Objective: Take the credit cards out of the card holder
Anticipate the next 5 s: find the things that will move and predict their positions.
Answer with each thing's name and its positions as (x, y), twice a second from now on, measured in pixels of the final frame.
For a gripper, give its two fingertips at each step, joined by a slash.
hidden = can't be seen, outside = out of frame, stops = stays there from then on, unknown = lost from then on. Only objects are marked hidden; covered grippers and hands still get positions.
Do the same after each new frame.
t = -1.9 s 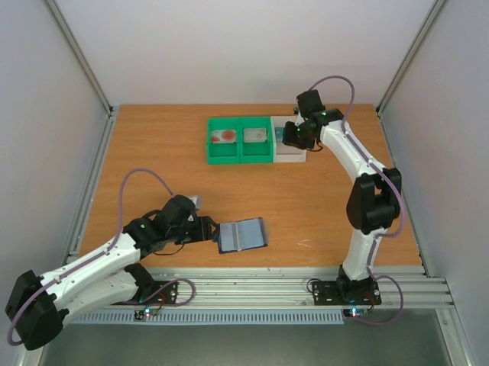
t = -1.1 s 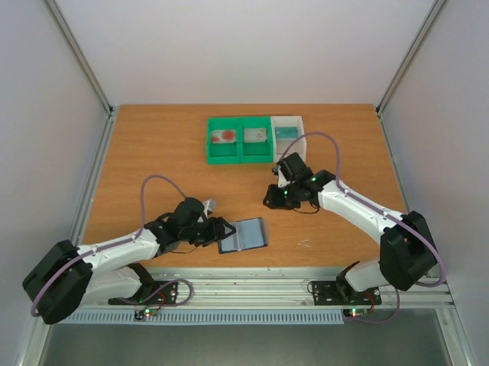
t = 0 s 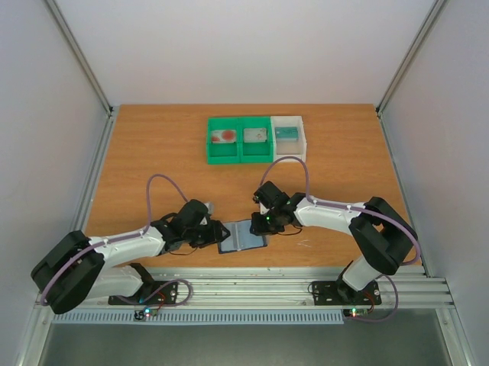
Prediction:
robot's left gripper: (218, 237)/(229, 233) (219, 237)/(227, 235) (217, 236)/(224, 234) (214, 230)/(220, 228) (216, 232)/(226, 228) (217, 232)/(226, 228) (221, 230)/(228, 227) (226, 228)/(232, 224) (218, 229)/(225, 225) stops
robot's right gripper: (251, 231)/(256, 231) (241, 233)/(245, 232) (237, 236)/(241, 236) stops

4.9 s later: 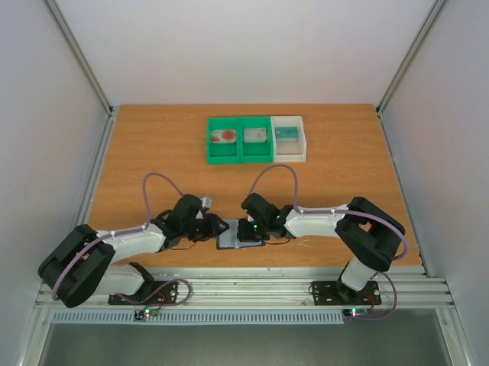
robot's left gripper: (222, 229)/(229, 226) (220, 229)/(228, 226) (217, 230)/(226, 228) (221, 230)/(227, 228) (227, 230)/(232, 228) (235, 230)/(238, 229) (240, 228)/(244, 227) (244, 228)/(246, 227) (245, 226)/(249, 225) (247, 226)/(251, 224) (239, 232)/(244, 230)
robot's right gripper: (238, 236)/(238, 236) (238, 236)/(238, 236) (238, 236)/(238, 236) (238, 236)/(238, 236) (237, 236)/(237, 236) (240, 236)/(241, 236) (245, 229)/(247, 229) (253, 226)/(257, 226) (251, 234)/(259, 234) (257, 236)/(264, 236) (257, 238)/(266, 237)

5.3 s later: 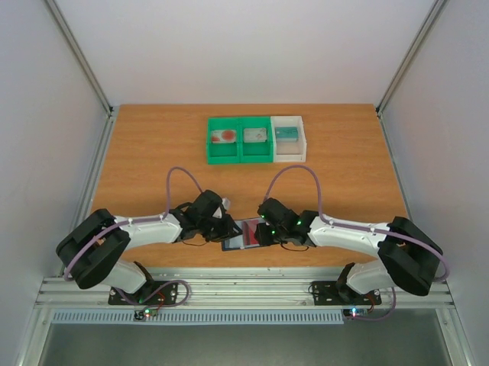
card with red circles: (255, 232) (255, 232) (252, 232) (246, 232) (242, 232) stops
robot's left gripper: (237, 234)/(242, 232) (231, 237)/(236, 235) (227, 238)/(232, 236) (232, 240)/(236, 238) (232, 241)/(236, 239) (218, 235)/(224, 232) (231, 233)/(235, 231) (233, 236)/(237, 234) (234, 237)/(240, 234) (245, 237)/(250, 234) (248, 235)/(251, 234)
robot's right gripper: (255, 236)/(263, 235) (258, 235)/(258, 235) (251, 234)/(251, 234) (239, 231)/(242, 230) (233, 224)/(237, 223) (242, 224)/(247, 223) (245, 228)/(250, 227) (253, 230)/(257, 230) (264, 234)/(266, 233) stops

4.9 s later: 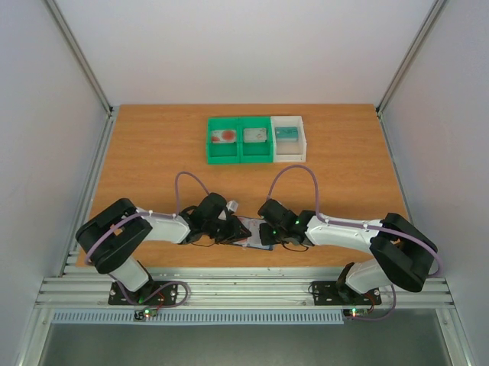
white patterned card: (258, 233) (258, 233) (254, 232) (244, 231) (240, 234) (244, 240) (246, 243) (246, 239) (252, 205) (259, 171) (258, 153)
robot's left gripper: (247, 236)/(251, 234) (251, 235)/(251, 235) (247, 234)/(247, 234) (235, 234)/(235, 234) (233, 235)/(233, 235) (235, 244)/(235, 244) (236, 245)/(236, 245) (227, 241)/(234, 244) (209, 233)/(227, 238) (198, 226)/(221, 231) (199, 225)/(221, 229)
robot's right gripper: (265, 234)/(265, 234) (265, 234)/(265, 234) (264, 234)/(264, 234) (263, 233)/(264, 233) (254, 224)/(260, 220) (253, 227)/(259, 224) (251, 231)/(253, 230) (250, 231)/(250, 231) (260, 197)/(260, 197) (267, 161)/(267, 161) (265, 138)/(265, 138)

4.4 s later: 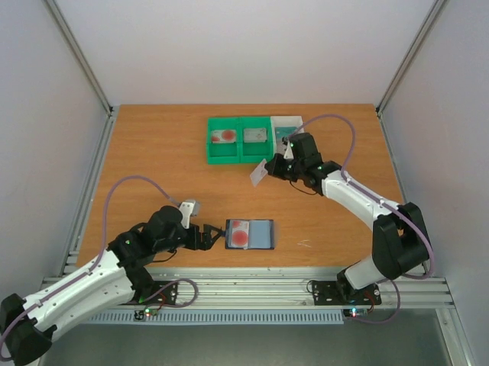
white patterned card: (259, 173) (258, 155) (256, 139) (254, 136) stops
robot's left gripper: (199, 228)/(221, 232) (199, 225)/(220, 229) (203, 229)/(223, 232) (204, 229)/(224, 232) (204, 226)/(225, 229) (204, 226)/(225, 229) (203, 228)/(225, 231) (202, 228)/(221, 229) (209, 225)/(224, 225) (225, 226)/(236, 226) (235, 222)/(240, 222)
robot's right gripper: (266, 166)/(266, 166) (266, 139)/(266, 139) (262, 134)/(262, 134) (261, 128)/(261, 128) (260, 128)/(261, 128) (259, 128)/(262, 129) (262, 121)/(268, 125) (263, 129)/(270, 133) (260, 178)/(266, 181) (246, 217)/(252, 218) (243, 224)/(247, 225)

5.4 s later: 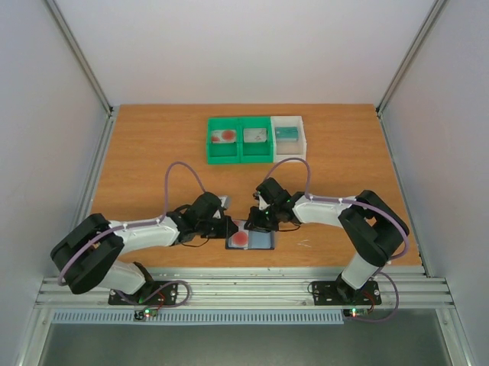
card with red circles: (240, 234) (241, 235) (242, 235) (243, 234) (248, 232) (255, 231) (255, 238) (252, 244) (251, 247) stops
robot's left gripper: (235, 229)/(238, 229) (234, 232)/(234, 232) (235, 232)/(235, 232) (236, 231)/(236, 231) (237, 230)/(238, 230) (236, 231)/(242, 231) (236, 226)/(243, 228) (238, 238)/(240, 240) (239, 243)/(240, 245) stops
robot's right gripper: (245, 228)/(248, 228) (248, 229)/(252, 230) (247, 231)/(251, 232) (250, 228)/(250, 228) (260, 222)/(260, 222) (263, 216)/(263, 216) (259, 232)/(259, 232) (256, 236)/(256, 236) (255, 238)/(255, 238) stops

